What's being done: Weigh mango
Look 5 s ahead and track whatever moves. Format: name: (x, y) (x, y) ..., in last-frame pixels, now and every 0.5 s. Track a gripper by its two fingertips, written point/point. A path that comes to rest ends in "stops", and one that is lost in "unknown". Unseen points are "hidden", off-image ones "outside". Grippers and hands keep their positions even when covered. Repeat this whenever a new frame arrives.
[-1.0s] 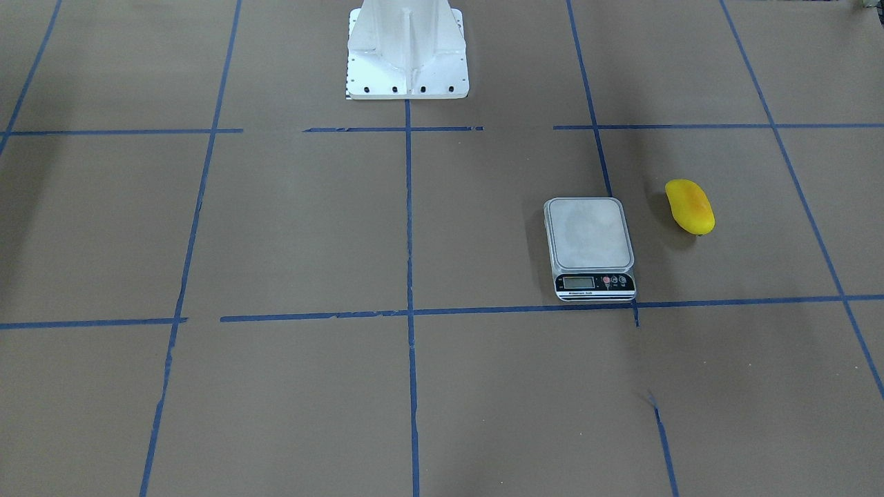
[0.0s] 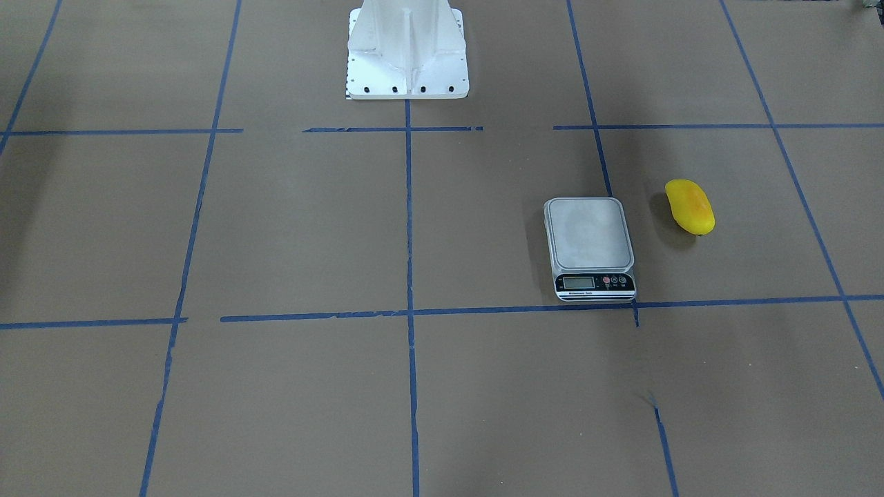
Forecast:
yellow mango: (689, 207) (689, 207) (689, 207) (689, 207) (689, 207) (686, 203) (681, 197) (653, 211) (615, 235) (605, 242) (604, 244)
robot's left gripper: outside outside/(841, 183) (793, 202)/(749, 207) (735, 208)/(694, 215) (715, 211)/(676, 217) (701, 212)/(670, 216) (701, 193)/(673, 197) (654, 229)/(622, 231) (620, 241)/(589, 242) (623, 241)/(585, 242) (655, 233)/(603, 235)

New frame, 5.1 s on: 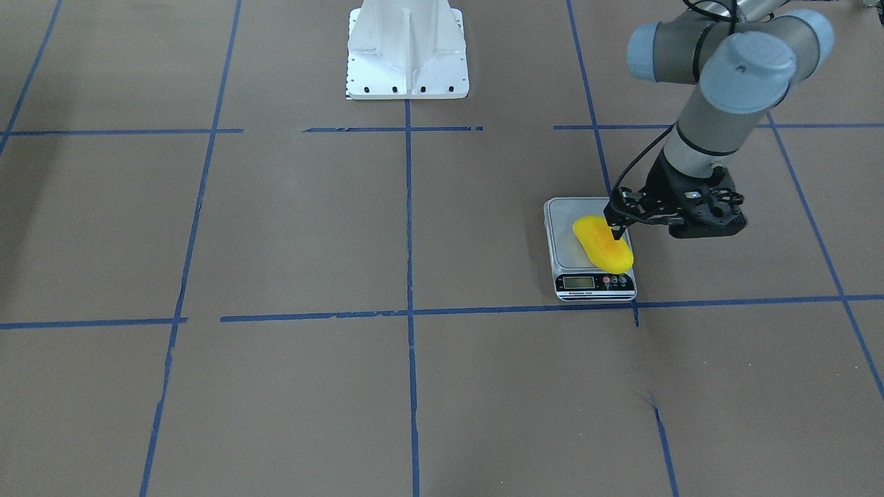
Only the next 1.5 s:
robot's left gripper: (670, 234)/(617, 236) (822, 243)/(759, 243) outside outside

